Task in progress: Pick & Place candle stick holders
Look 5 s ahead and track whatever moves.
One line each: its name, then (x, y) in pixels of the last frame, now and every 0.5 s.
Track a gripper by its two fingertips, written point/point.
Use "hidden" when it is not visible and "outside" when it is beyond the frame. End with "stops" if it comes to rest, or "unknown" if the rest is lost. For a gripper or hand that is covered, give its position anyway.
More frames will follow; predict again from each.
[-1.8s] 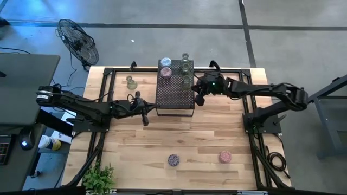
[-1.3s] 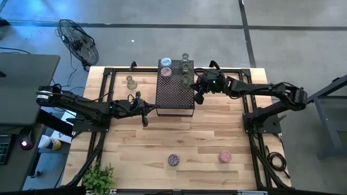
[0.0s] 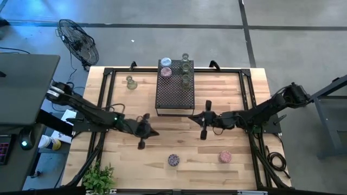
dark blue patterned candle tin: (173, 160) (173, 160) (173, 160) (173, 160) (173, 160) (173, 161) (174, 158) (174, 154) (174, 151) (170, 123) (166, 99)
robot's right gripper: (188, 117)/(188, 117) (187, 115)/(187, 115) (184, 143)/(185, 142) (175, 168)/(175, 156) (174, 168)/(174, 155) (175, 168)/(175, 152) (174, 169)/(173, 154) (173, 169)/(171, 157) (172, 157)/(172, 146) (160, 115)/(166, 106) (162, 103)/(168, 95)

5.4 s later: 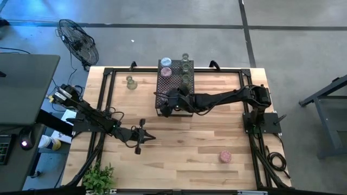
dark blue patterned candle tin: (166, 97) (167, 97) (167, 96) (167, 96) (167, 96) (167, 96) (167, 96) (166, 93) (166, 87) (166, 86) (165, 84)
robot's left gripper: (156, 139)/(156, 139) (156, 139)/(156, 139) (157, 137)/(157, 137) (163, 120)/(164, 122) (160, 97)/(167, 108) (161, 91)/(169, 103) (164, 90)/(171, 101) (165, 91)/(170, 100) (162, 81)/(169, 89) stops
robot's right gripper: (162, 101)/(169, 93) (162, 100)/(170, 91) (162, 103)/(169, 92) (184, 122)/(186, 120) stops

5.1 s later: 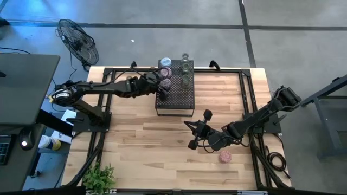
green glass candlestick holder: (131, 83) hidden hidden hidden (131, 83) (131, 83) (131, 83) (131, 83) (129, 85) (128, 92) (137, 123)
robot's left gripper: (163, 80)/(170, 87) (162, 78)/(170, 88) (150, 75)/(157, 84) (136, 85)/(136, 85) (130, 75)/(133, 77) (126, 74)/(134, 79) (127, 75)/(134, 80) (127, 77)/(131, 80) (125, 77)/(129, 80) (128, 88)/(131, 93) (135, 115)/(136, 121)
robot's right gripper: (184, 122)/(184, 122) (184, 122)/(184, 122) (184, 122)/(184, 122) (184, 122)/(184, 122) (183, 123)/(183, 123) (183, 124)/(183, 124) (183, 124)/(183, 124) (183, 124)/(183, 124) (183, 124)/(183, 124) (185, 135)/(185, 135) (193, 148)/(193, 148)

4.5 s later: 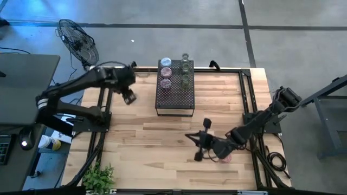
green glass candlestick holder: (128, 92) (137, 123) (160, 141) (166, 135) (171, 129) (172, 129) (172, 129) (172, 129) (171, 130) (177, 126) (184, 109)
robot's left gripper: (128, 88)/(131, 93) (135, 115)/(136, 121) (161, 132)/(161, 139) (173, 120)/(173, 127) (173, 121)/(173, 128) (171, 121)/(171, 128) (159, 131)/(158, 132) (152, 124)/(152, 125) stops
robot's right gripper: (185, 135)/(185, 135) (193, 148)/(193, 148) (193, 147)/(193, 147) (193, 147)/(193, 147) (193, 147)/(193, 147) (194, 146)/(194, 146) (185, 139)/(185, 139) (173, 135)/(177, 128) (167, 130)/(171, 123) (169, 133)/(171, 128) (181, 102)/(184, 98)

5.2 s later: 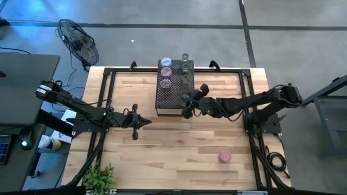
pink patterned candle tin: (225, 157) (225, 157) (225, 157) (225, 157) (225, 157) (225, 157) (225, 157) (225, 158) (214, 156) hidden hidden
robot's right gripper: (181, 97)/(184, 93) (182, 94)/(186, 90) (182, 95)/(188, 89) (185, 90)/(193, 83) (200, 119)/(201, 116) (218, 154)/(219, 153) (229, 162)/(235, 158) (222, 161)/(231, 154) (217, 161)/(224, 154) (184, 151)/(188, 143) (169, 144)/(171, 136)

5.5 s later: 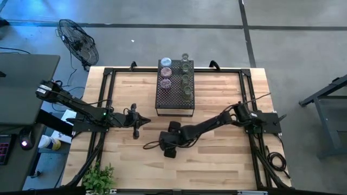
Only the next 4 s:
pink patterned candle tin: hidden hidden (162, 141) (163, 141) (164, 140) (165, 128) (166, 112) (167, 97) (167, 97)
robot's left gripper: (151, 121)/(151, 121) (153, 128)/(153, 129) (157, 137)/(157, 146) (161, 132)/(162, 146) (164, 133)/(165, 145) (163, 127)/(165, 137) (160, 97)/(165, 105) (165, 93)/(171, 101) (165, 92)/(170, 100)
robot's right gripper: (166, 145)/(168, 135) (177, 146)/(178, 140) (184, 145)/(184, 145) stops

